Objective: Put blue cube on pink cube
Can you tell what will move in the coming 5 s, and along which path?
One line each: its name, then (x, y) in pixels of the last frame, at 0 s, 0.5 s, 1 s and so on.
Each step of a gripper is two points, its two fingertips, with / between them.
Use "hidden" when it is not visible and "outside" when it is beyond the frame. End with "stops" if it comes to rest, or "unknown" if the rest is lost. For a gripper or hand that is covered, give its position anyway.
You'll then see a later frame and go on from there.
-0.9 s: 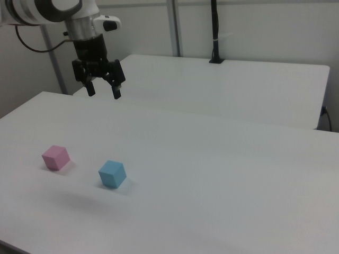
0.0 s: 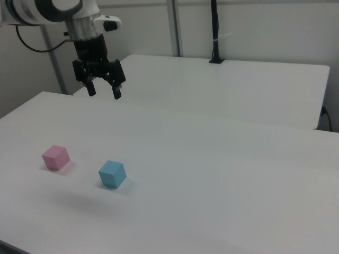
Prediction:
blue cube: (112, 174) (112, 174) (112, 174) (112, 174) (112, 174) (112, 174) (112, 174) (112, 174) (112, 174) (112, 163) (112, 147)
gripper: (118, 98)/(95, 96) (117, 97)/(94, 95) (117, 98)/(93, 95) (118, 97)/(95, 94) (119, 98)/(96, 95) (126, 117)/(104, 113) (124, 147)/(102, 144) (122, 163)/(102, 159) (123, 173)/(102, 170) (120, 176)/(106, 174) (120, 154)/(106, 152)

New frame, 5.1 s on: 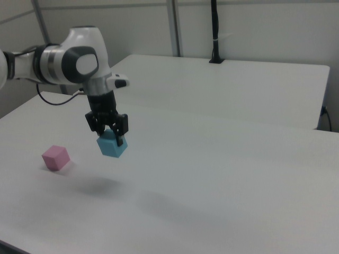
blue cube: (112, 143) (111, 134) (107, 126) (83, 126) (58, 126) (49, 130) (50, 137) (51, 144) stops
gripper: (120, 147)/(106, 145) (120, 139)/(107, 138) (119, 128)/(105, 126) (94, 124)/(81, 123) (64, 123)/(51, 122) (55, 133)/(43, 132) (55, 139)/(43, 138) (57, 146)/(46, 145) (61, 147)/(43, 146) (64, 126)/(47, 122) (74, 113)/(56, 109)

